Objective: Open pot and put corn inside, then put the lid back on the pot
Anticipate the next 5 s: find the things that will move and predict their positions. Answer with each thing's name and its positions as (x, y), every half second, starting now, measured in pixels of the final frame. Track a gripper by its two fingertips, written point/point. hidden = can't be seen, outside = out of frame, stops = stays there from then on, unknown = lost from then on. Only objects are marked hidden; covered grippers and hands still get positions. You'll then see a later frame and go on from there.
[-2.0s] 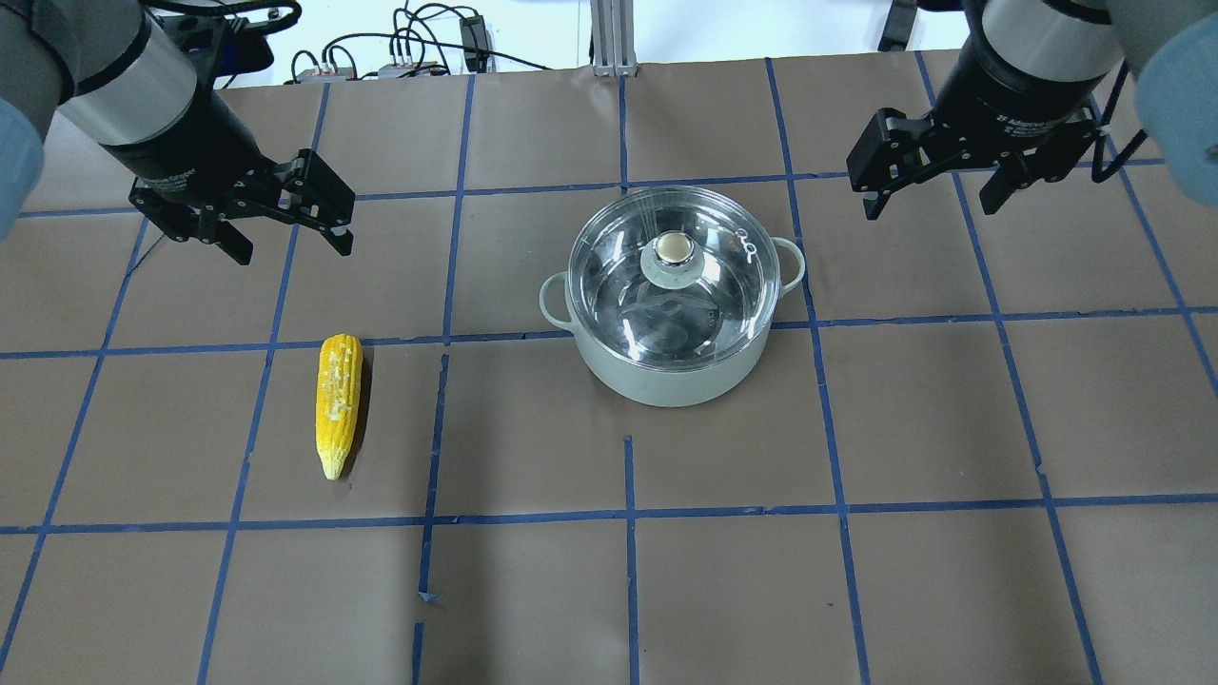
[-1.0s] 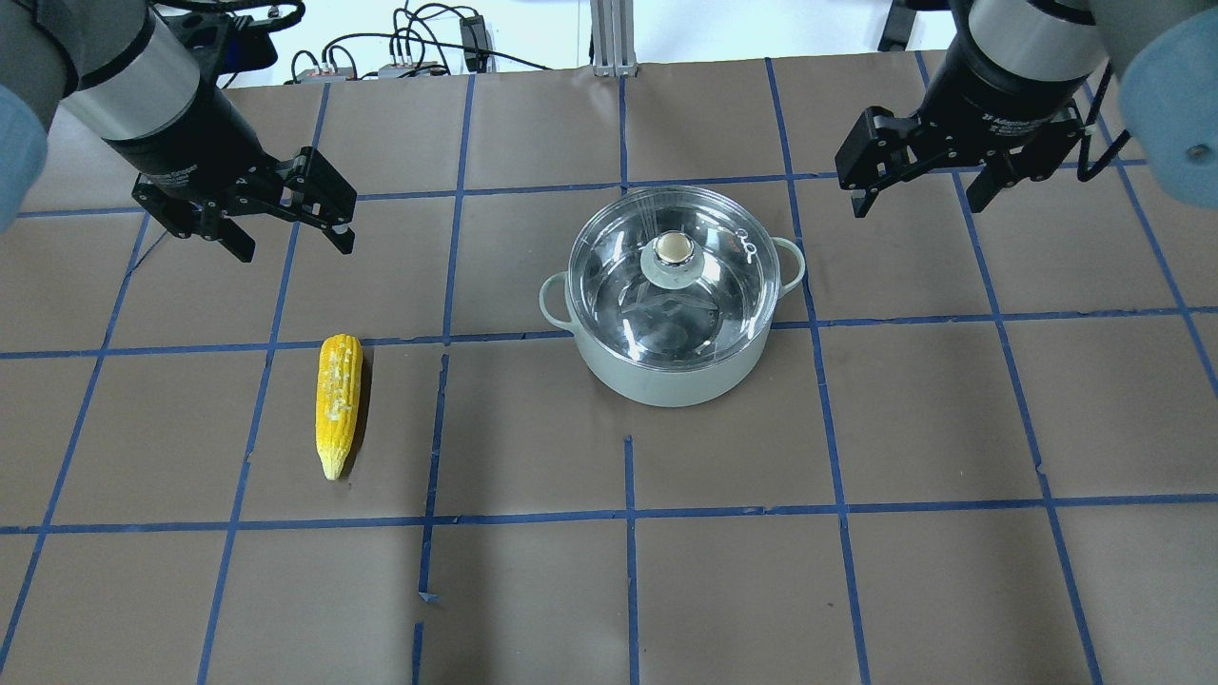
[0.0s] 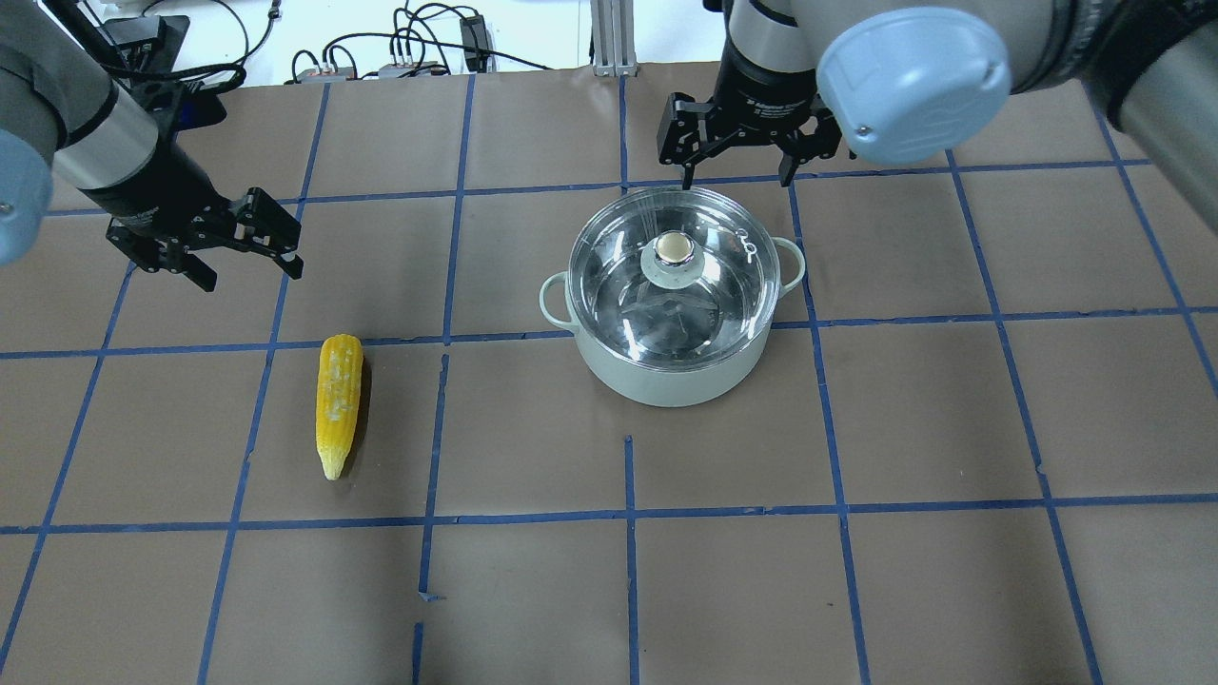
yellow corn cob: (337, 403) (337, 403) (337, 403) (337, 403) (337, 403) (337, 403) (337, 403) (333, 401) (321, 389) (297, 367) (284, 342)
robot's left gripper: (217, 284)/(296, 272) (234, 308)/(310, 291) (267, 350)/(340, 331) (296, 371)/(364, 359) (307, 377)/(372, 371) (308, 373)/(369, 369) (329, 374)/(356, 371) (332, 367)/(348, 366) (317, 351)/(333, 349) (289, 328)/(308, 327) (285, 304)/(304, 304)
robot's right gripper: (689, 183)/(779, 181) (649, 200)/(734, 196) (639, 212)/(721, 211) (640, 223)/(719, 221) (642, 227)/(719, 225) (647, 240)/(722, 237) (649, 242)/(720, 239) (648, 248)/(709, 245) stops

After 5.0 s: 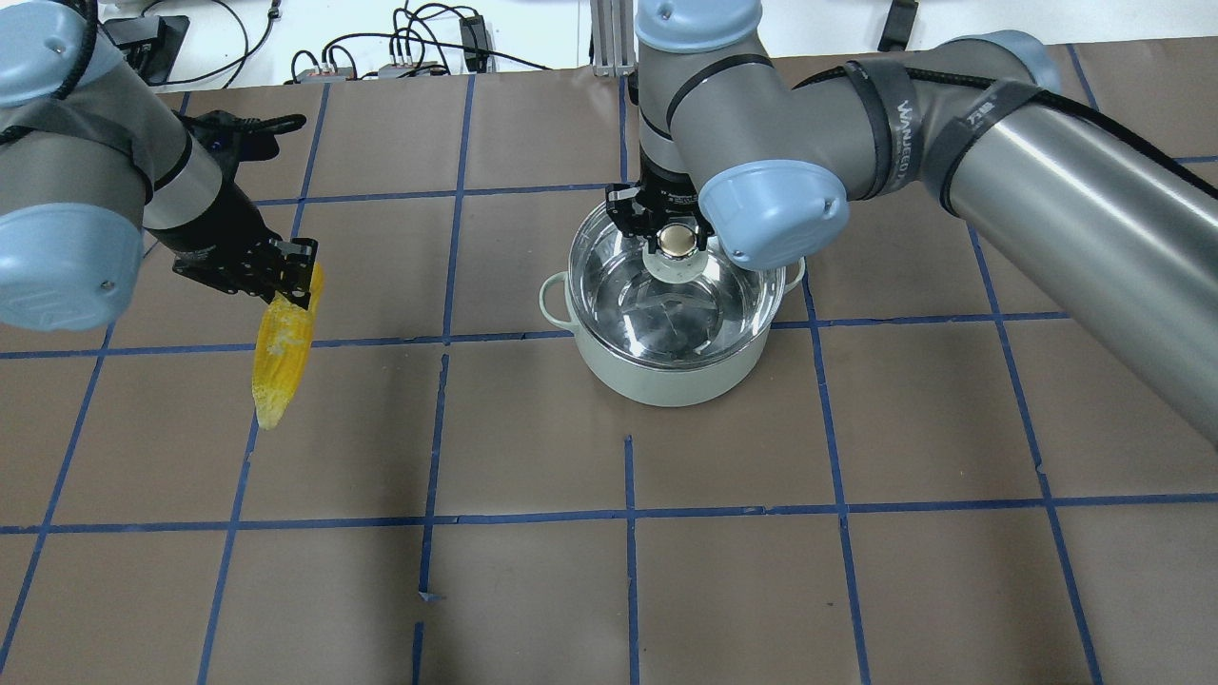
yellow corn cob: (284, 342) (280, 334) (324, 327) (402, 311) (514, 276) (626, 228) (652, 237) (665, 255) (674, 271) (675, 282) (676, 293)
glass pot lid: (676, 274) (715, 259) (817, 236) (912, 244) (925, 257) (925, 257) (922, 252) stops
robot's left gripper: (285, 304)/(304, 304) (279, 294)/(299, 293) (315, 286)/(335, 284) (393, 270)/(414, 267) (502, 230)/(523, 227) (613, 184)/(632, 181) (661, 199)/(679, 196) (661, 226)/(677, 224) (656, 228)/(679, 226) (631, 224)/(699, 216) (609, 208)/(685, 202)
robot's right gripper: (656, 246)/(700, 244) (690, 224)/(737, 220) (803, 191)/(856, 186) (896, 200)/(954, 196) (903, 212)/(963, 208) (903, 213)/(963, 208) (904, 214)/(962, 209) (900, 206)/(958, 201) stops

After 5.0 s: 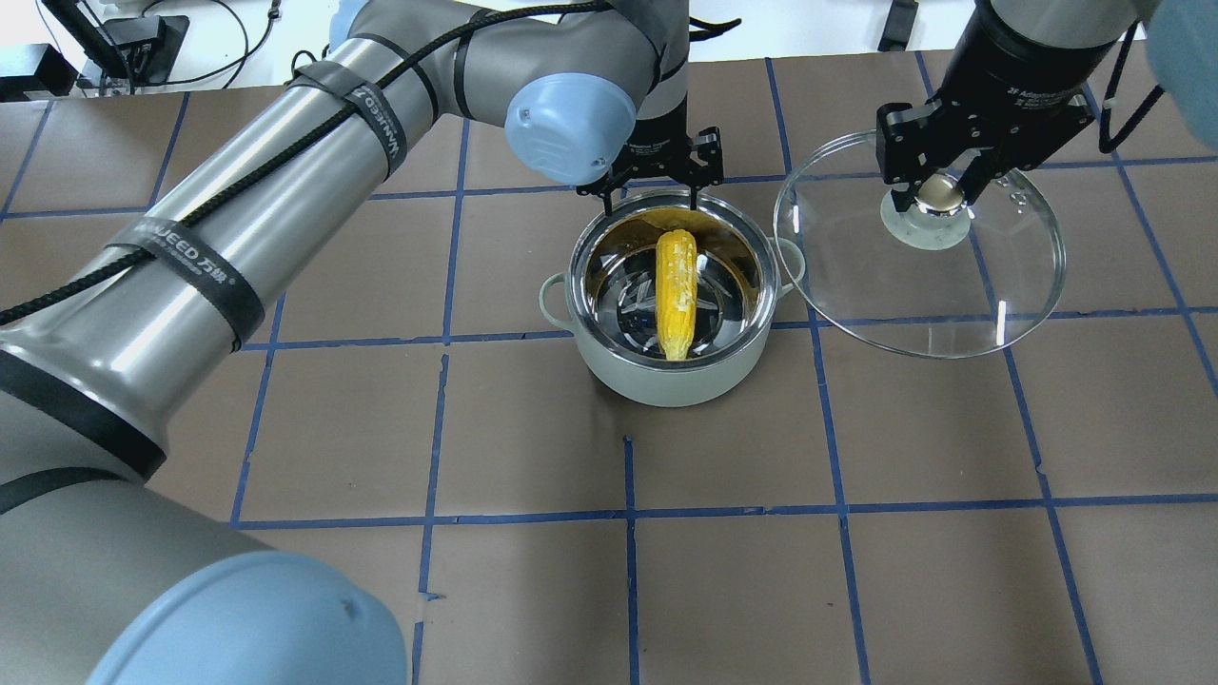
glass pot lid: (919, 244) (899, 240) (829, 233) (762, 236) (716, 244) (697, 248) (683, 255) (677, 262) (676, 267) stops
robot's left gripper: (609, 208)/(685, 202) (485, 168)/(564, 165) (338, 200)/(423, 199) (261, 210)/(350, 214) (245, 226)/(335, 235) (224, 233)/(316, 242) (229, 240)/(320, 246) (234, 244)/(329, 237) stops
robot's right gripper: (901, 203)/(959, 198) (887, 200)/(944, 196) (814, 193)/(867, 191) (740, 200)/(789, 199) (698, 208)/(744, 207) (678, 214)/(722, 212) (665, 221)/(708, 219) (657, 230)/(699, 227) (656, 236)/(699, 233) (657, 242)/(699, 240) (655, 248)/(698, 245)

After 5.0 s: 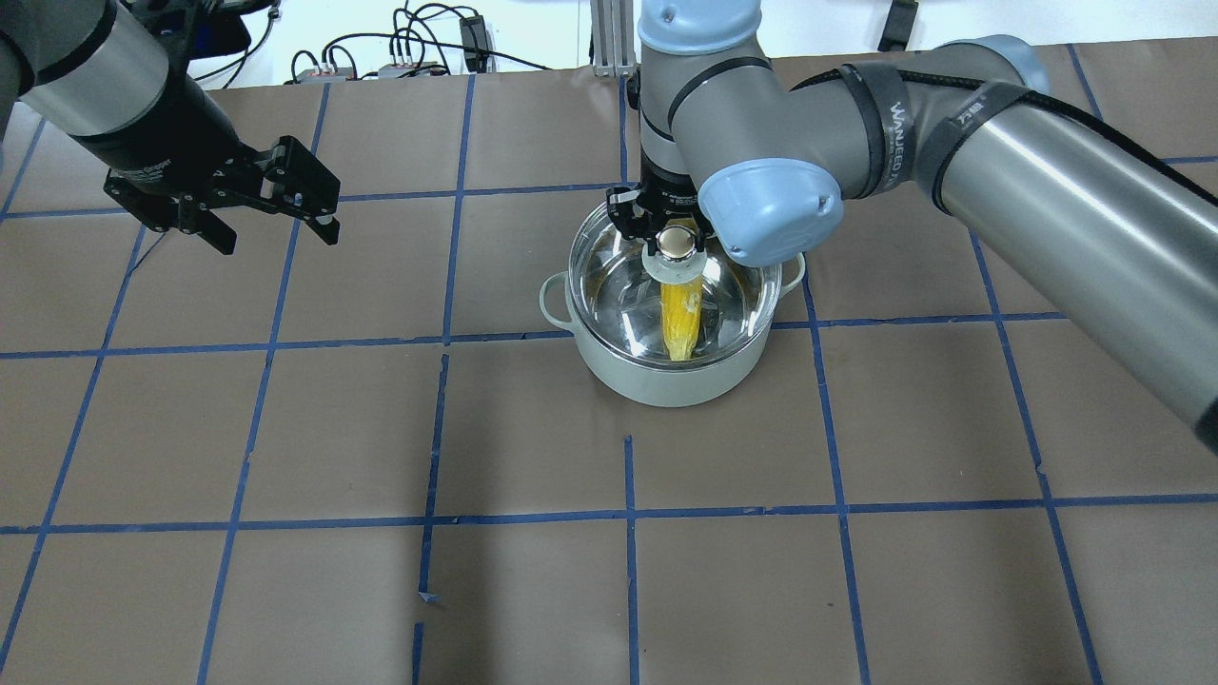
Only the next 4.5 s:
robot's right gripper: (655, 248)/(698, 245) (656, 255)/(699, 252) (654, 252)/(700, 248) (645, 239)/(715, 235) (673, 178)/(757, 175) (773, 140)/(868, 136) (845, 156)/(950, 151) (880, 182)/(987, 178) stops

